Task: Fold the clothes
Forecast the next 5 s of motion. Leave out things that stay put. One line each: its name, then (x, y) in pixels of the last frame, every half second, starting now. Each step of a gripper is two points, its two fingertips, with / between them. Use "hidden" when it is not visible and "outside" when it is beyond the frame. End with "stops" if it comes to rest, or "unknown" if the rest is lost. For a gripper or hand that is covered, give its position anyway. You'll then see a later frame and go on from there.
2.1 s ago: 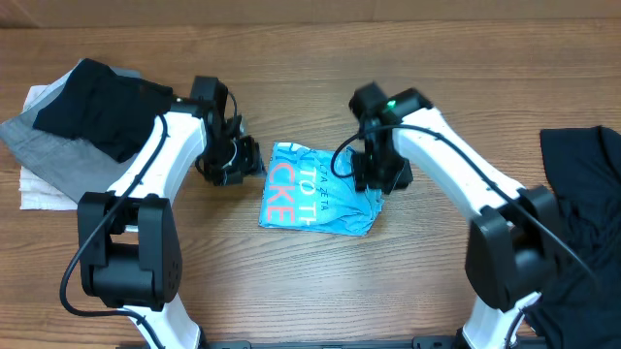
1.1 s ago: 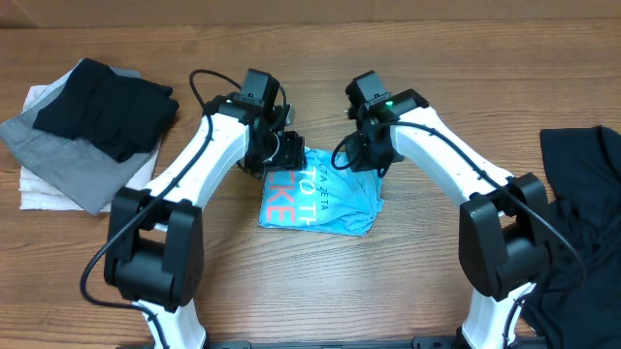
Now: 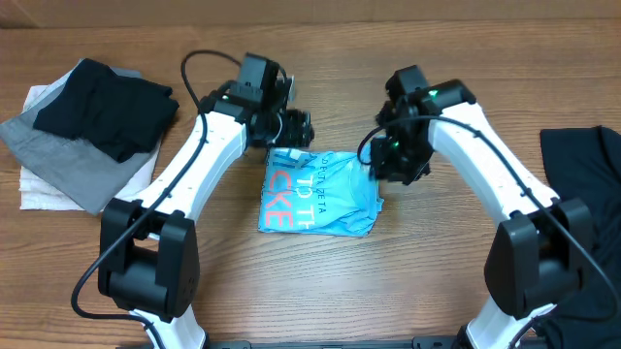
folded blue printed T-shirt: (319, 192) (319, 192) (326, 200) (322, 211) (320, 214) (323, 220) (298, 193) (218, 112) (127, 87) (104, 87) (98, 98)
robot's left gripper: (284, 133)/(313, 132) (287, 151)/(310, 150) (281, 181)/(282, 181) (267, 204)/(281, 203) (284, 145)/(323, 148) (315, 183)/(342, 188) (326, 187)/(327, 187) (211, 83)/(212, 83) (113, 61)/(115, 61) (82, 64)/(85, 62) (7, 83)/(48, 52)
robot's right gripper: (368, 182)/(384, 182) (360, 222)/(362, 222) (393, 222)/(396, 222) (400, 221)/(409, 221) (381, 207)/(393, 209) (379, 208)/(391, 209) (384, 206)/(395, 208) (420, 192)/(432, 195) (423, 192)/(435, 195) (424, 193)/(436, 196) (420, 189)/(438, 193)

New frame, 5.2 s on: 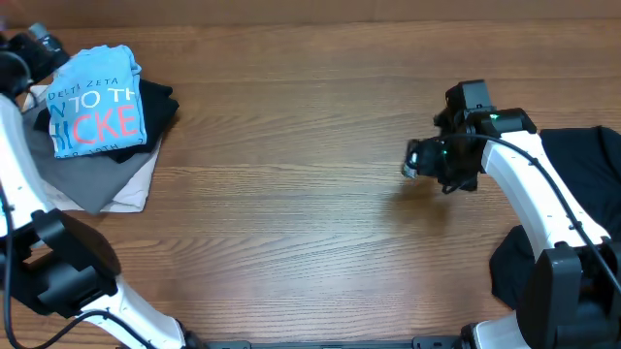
robot's left gripper: (30, 71)/(71, 42) (174, 129)/(221, 117) (144, 132)/(201, 123) (130, 217)/(193, 212) (140, 263)/(201, 257) (140, 264)/(201, 257) (141, 264)/(201, 258) (141, 264)/(201, 258) (141, 264)/(201, 258) (139, 262)/(200, 255) (159, 247)/(212, 244)
robot's right gripper: (399, 169)/(441, 178) (399, 137)/(443, 139) (431, 123)/(485, 128) (452, 204)/(508, 208) (450, 220)/(505, 225) (458, 221)/(514, 224) (444, 202)/(498, 197) (433, 200)/(484, 193) stops

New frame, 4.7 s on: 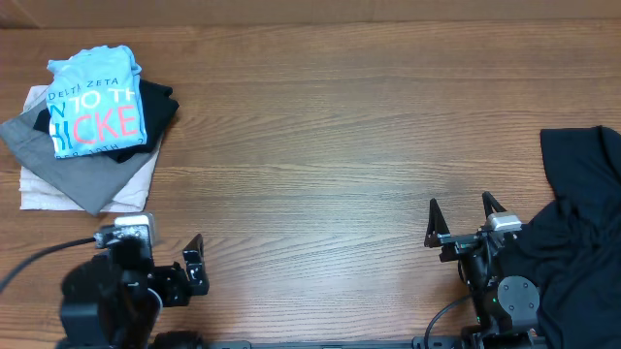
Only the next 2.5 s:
robot's left gripper: (141, 243)/(200, 238) (159, 223)/(212, 222) (164, 205)/(216, 206) stops

